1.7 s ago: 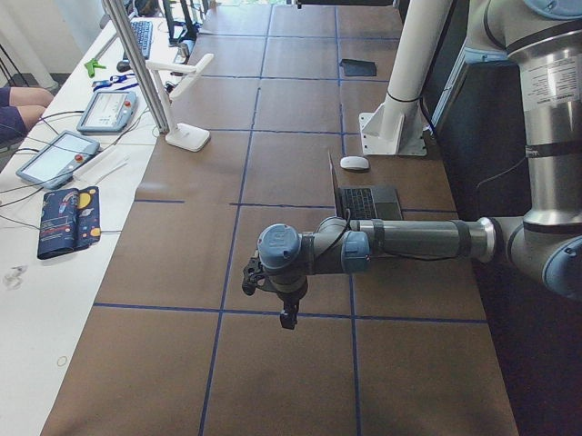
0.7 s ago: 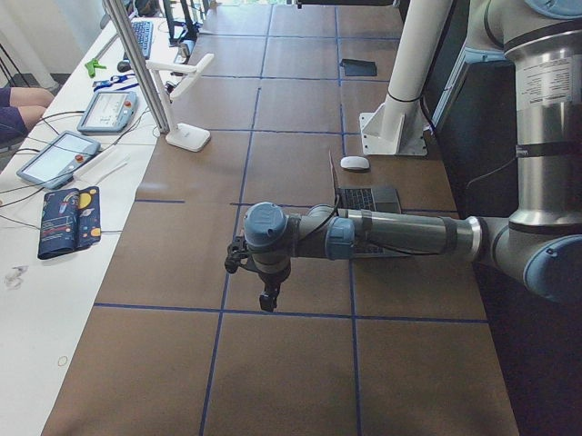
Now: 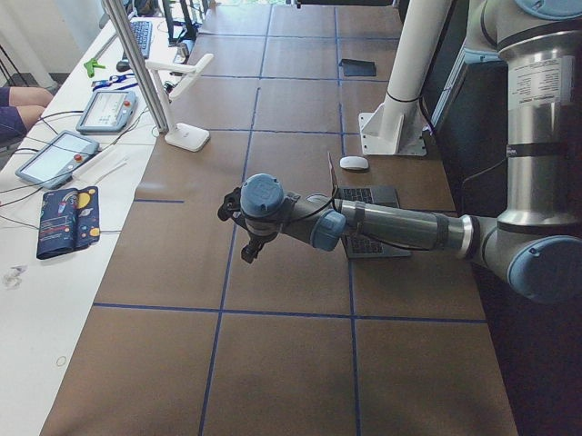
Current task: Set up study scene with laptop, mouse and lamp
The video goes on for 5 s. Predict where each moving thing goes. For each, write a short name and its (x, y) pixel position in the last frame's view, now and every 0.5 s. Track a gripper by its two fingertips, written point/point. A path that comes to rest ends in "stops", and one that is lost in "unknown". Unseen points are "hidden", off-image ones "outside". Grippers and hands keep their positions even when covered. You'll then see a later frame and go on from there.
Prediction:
grey laptop: (366, 215) (366, 215) (366, 215) (366, 215) (365, 215) (364, 214) (357, 211) (333, 203) (304, 191) (272, 175) (245, 161)
robot's left gripper: (258, 243)/(276, 219) (273, 193)/(296, 174) (298, 170)/(323, 159) (315, 179)/(341, 171) (327, 191)/(346, 185) (334, 188)/(335, 188) (327, 181)/(329, 181) (304, 166)/(306, 166) (277, 152)/(278, 152) (243, 136)/(244, 136) (221, 126)/(222, 126)

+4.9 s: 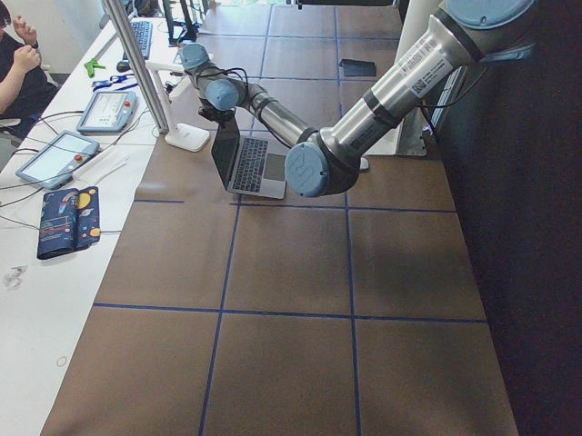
grey laptop: (246, 162) (240, 159) (234, 156) stops
robot's left gripper: (224, 128)/(226, 128) (211, 123)/(213, 123) (206, 123)/(214, 123) (203, 131)/(220, 131) (217, 163)/(241, 152) (233, 236)/(248, 212) (246, 290)/(255, 260) (255, 304)/(262, 274) (255, 300)/(262, 270) stops
robot's right gripper: (301, 10)/(299, 3) (301, 10)/(300, 3) (301, 10)/(300, 3) (301, 10)/(300, 3) (301, 10)/(300, 3) (300, 9)/(298, 2) (299, 12)/(298, 6) (311, 23)/(312, 17) (326, 40)/(327, 34) (337, 52)/(338, 45) (344, 59)/(345, 51)

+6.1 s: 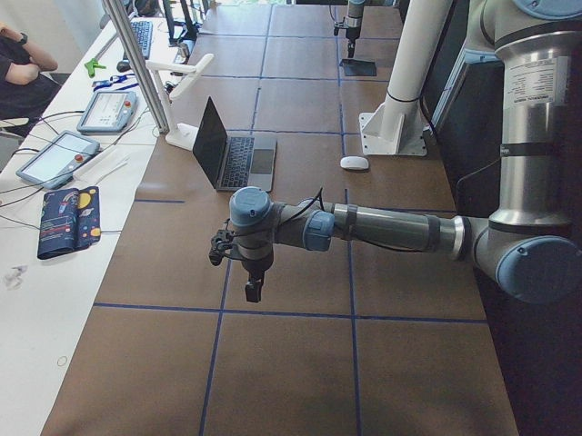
black mouse pad: (358, 67) (358, 70) (355, 73) (347, 78) (318, 92) (288, 106) (258, 120) stops
robot's left gripper: (258, 299)/(265, 270) (260, 298)/(267, 268) (261, 296)/(268, 267) (260, 294)/(268, 265) (260, 292)/(268, 263) (261, 289)/(268, 259) (260, 286)/(268, 256) (254, 267)/(263, 239) (264, 229)/(276, 204) (294, 189)/(300, 167) (323, 170)/(326, 151)
robot's right gripper: (350, 64)/(350, 58) (349, 62)/(349, 62) (344, 67)/(344, 67) (327, 76)/(327, 76) (295, 97)/(295, 97) (256, 109)/(256, 109) (245, 112)/(246, 112) (244, 102)/(250, 97) (248, 66)/(251, 58) (271, 33)/(268, 27) (294, 9)/(290, 2)

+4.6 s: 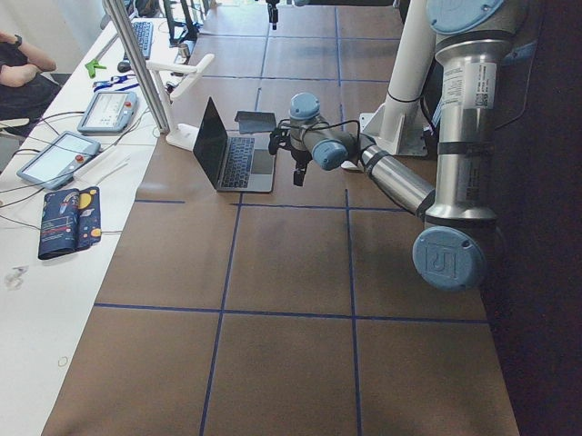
white computer mouse: (355, 163) (355, 163) (355, 163) (354, 162) (353, 161) (346, 153) (320, 130) (287, 117) (268, 112) (260, 114) (259, 114)
robot's left gripper: (298, 185)/(304, 164) (326, 169)/(329, 150) (350, 168)/(351, 150) (352, 170)/(353, 154) (351, 168)/(352, 157) (345, 162)/(346, 151) (316, 135)/(318, 124) (285, 121)/(286, 110) (261, 118)/(262, 108) (257, 118)/(258, 108) (257, 116)/(259, 101)
robot's right gripper: (274, 31)/(271, 24) (296, 6)/outside outside stops

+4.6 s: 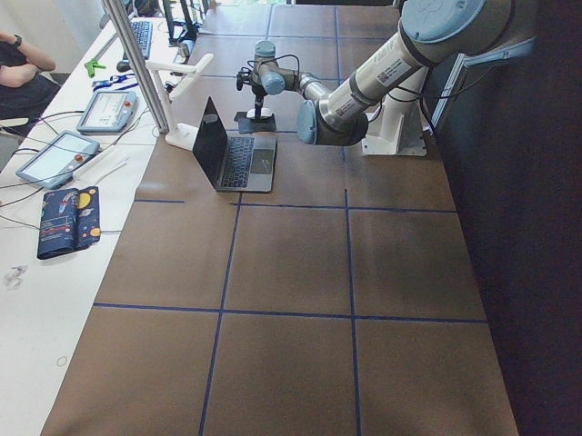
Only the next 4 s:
robot's left gripper: (257, 118)/(258, 108) (257, 115)/(259, 101) (262, 122)/(266, 107) (265, 144)/(273, 130) (255, 184)/(270, 168) (264, 255)/(277, 229) (291, 308)/(296, 276) (295, 315)/(298, 282) (296, 316)/(298, 283)

